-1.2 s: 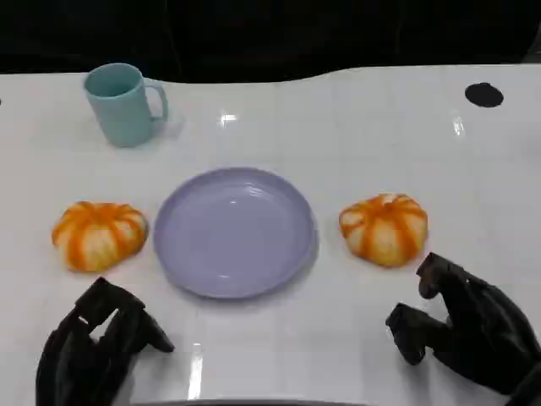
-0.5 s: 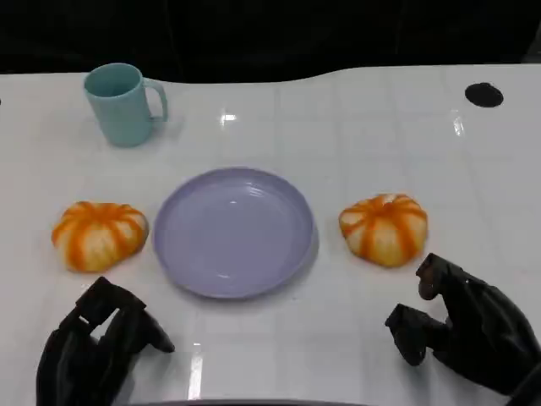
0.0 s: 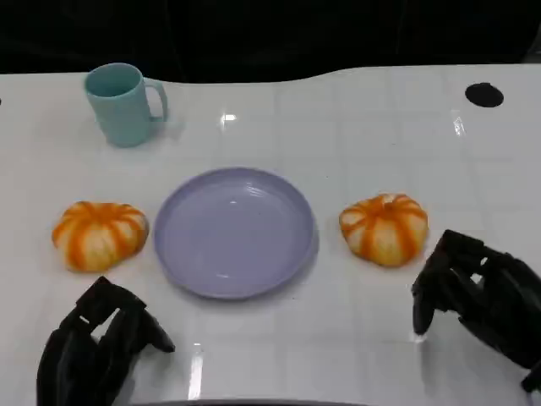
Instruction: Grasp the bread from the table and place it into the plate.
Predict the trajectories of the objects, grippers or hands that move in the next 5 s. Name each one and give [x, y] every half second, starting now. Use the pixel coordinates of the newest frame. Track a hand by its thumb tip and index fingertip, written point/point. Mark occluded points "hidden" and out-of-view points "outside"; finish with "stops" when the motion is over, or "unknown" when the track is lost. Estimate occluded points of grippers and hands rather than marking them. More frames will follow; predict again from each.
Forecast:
orange striped bread roll: [384, 229] [384, 229] [384, 229] [384, 229] [384, 229] [384, 229] [384, 229] [384, 229] [385, 232] [386, 243] [378, 242]
right black robot hand: [419, 332]/[418, 298] [425, 325]/[413, 264] [431, 318]/[407, 231] [427, 308]/[396, 213] [421, 293]/[388, 204] [414, 288]/[378, 203] [404, 289]/[365, 209] [395, 284]/[354, 211] [389, 272]/[353, 217] [385, 278]/[359, 238] [374, 279]/[355, 237]

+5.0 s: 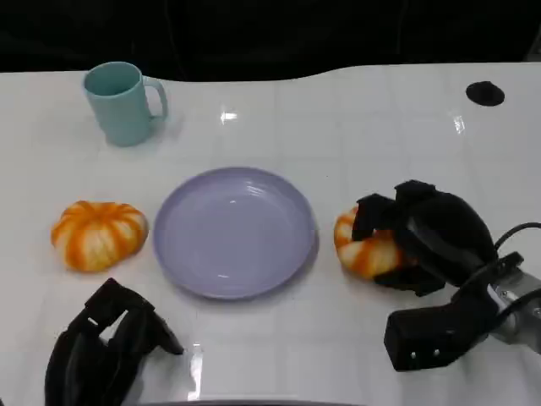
orange striped bread roll: [378, 242] [327, 202] [267, 198] [235, 213] [225, 232] [221, 248] stops
right black robot hand: [374, 279]/[355, 237] [324, 240]/[309, 196] [267, 236]/[249, 194] [240, 251]/[211, 208] [235, 257]/[198, 207] [232, 248]/[194, 188] [251, 245]/[214, 175] [298, 259]/[276, 191] [348, 271]/[359, 219] [370, 300]/[383, 245] [391, 328]/[407, 270]

